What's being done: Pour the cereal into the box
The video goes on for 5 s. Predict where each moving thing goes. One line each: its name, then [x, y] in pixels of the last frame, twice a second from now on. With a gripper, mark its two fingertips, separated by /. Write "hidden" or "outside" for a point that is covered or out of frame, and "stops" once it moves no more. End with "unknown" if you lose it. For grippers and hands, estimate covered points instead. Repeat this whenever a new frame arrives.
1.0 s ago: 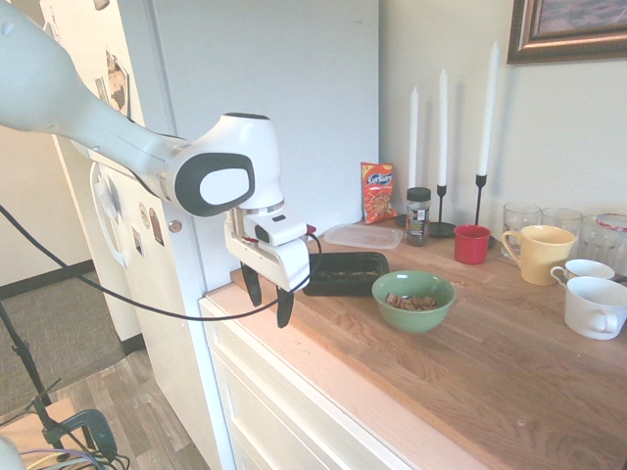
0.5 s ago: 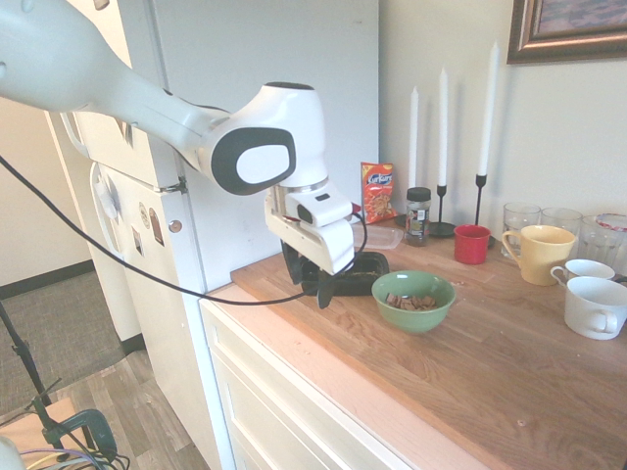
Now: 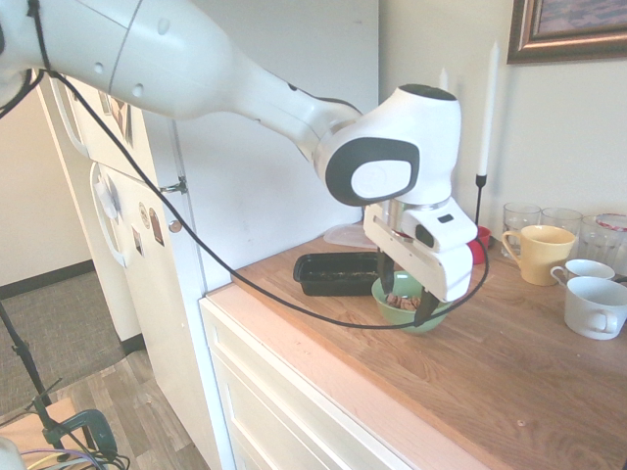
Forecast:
green bowl: [413, 301] [413, 301] [413, 301] [412, 301] [404, 297] [398, 272] [394, 251] [389, 241] [385, 231] [382, 229] [379, 228]
brown cereal pieces: [410, 304] [410, 304] [410, 304] [410, 304] [404, 299] hidden hidden hidden [362, 264] [359, 267] [355, 271]
gripper: [416, 321]/[386, 291] [450, 346]/[420, 316] [452, 345]/[423, 316] [435, 340]/[421, 326] [428, 322]/[426, 320] [427, 288]/[426, 287] [407, 246]/[405, 246] [395, 225]/[393, 225] [404, 214]/[403, 215] [396, 207]/[396, 209] [389, 209]/[389, 210]

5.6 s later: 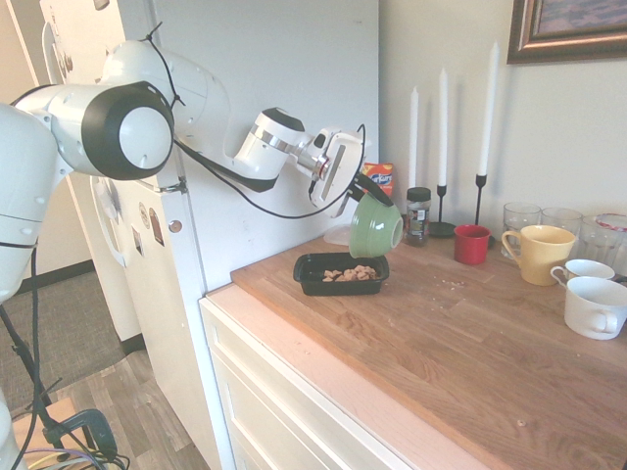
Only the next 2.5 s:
green bowl: [375, 227] [393, 250] [411, 277] [428, 286] [444, 301] [447, 304]
gripper: [390, 205]/[390, 206] [419, 250]/[418, 251] [441, 286]/[440, 285] [460, 311]/[458, 309] [474, 327]/[472, 326] [473, 334]/[471, 332]

